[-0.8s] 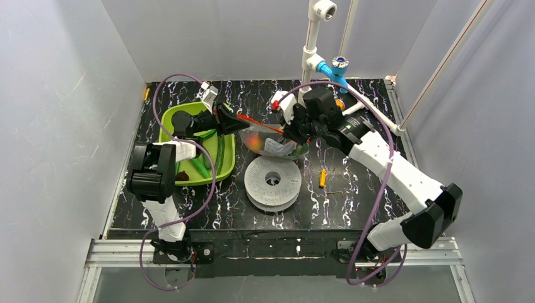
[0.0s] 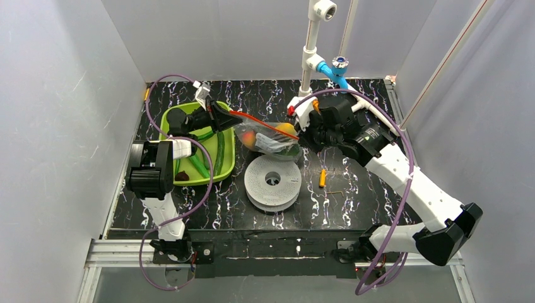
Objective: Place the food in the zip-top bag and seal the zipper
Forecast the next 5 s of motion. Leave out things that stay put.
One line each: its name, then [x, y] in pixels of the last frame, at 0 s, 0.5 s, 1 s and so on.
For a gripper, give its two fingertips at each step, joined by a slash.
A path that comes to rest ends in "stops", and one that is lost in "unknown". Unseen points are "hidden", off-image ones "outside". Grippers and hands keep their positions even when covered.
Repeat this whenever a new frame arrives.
clear zip-top bag of food with red zipper: [268, 139] [264, 135] [262, 133] [264, 134] [263, 131] [261, 126] [258, 123] [260, 124] [266, 125] stops
robot's left gripper: [242, 118]/[242, 118] [239, 116]/[239, 116] [240, 117]/[240, 117] [242, 119]/[242, 119] [241, 111]/[243, 123] [190, 81]/[212, 88] [173, 119]/[197, 113] [173, 121]/[196, 113] [173, 122]/[196, 115] [176, 119]/[199, 113] [185, 124]/[205, 116]
robot's right gripper: [300, 139]/[300, 139] [280, 142]/[290, 128] [256, 122]/[266, 107] [254, 119]/[256, 116] [257, 113]/[257, 113] [250, 103]/[250, 103] [252, 99]/[252, 99] [257, 89]/[263, 83] [242, 98]/[255, 83] [246, 121]/[261, 108] [290, 108]/[317, 91]

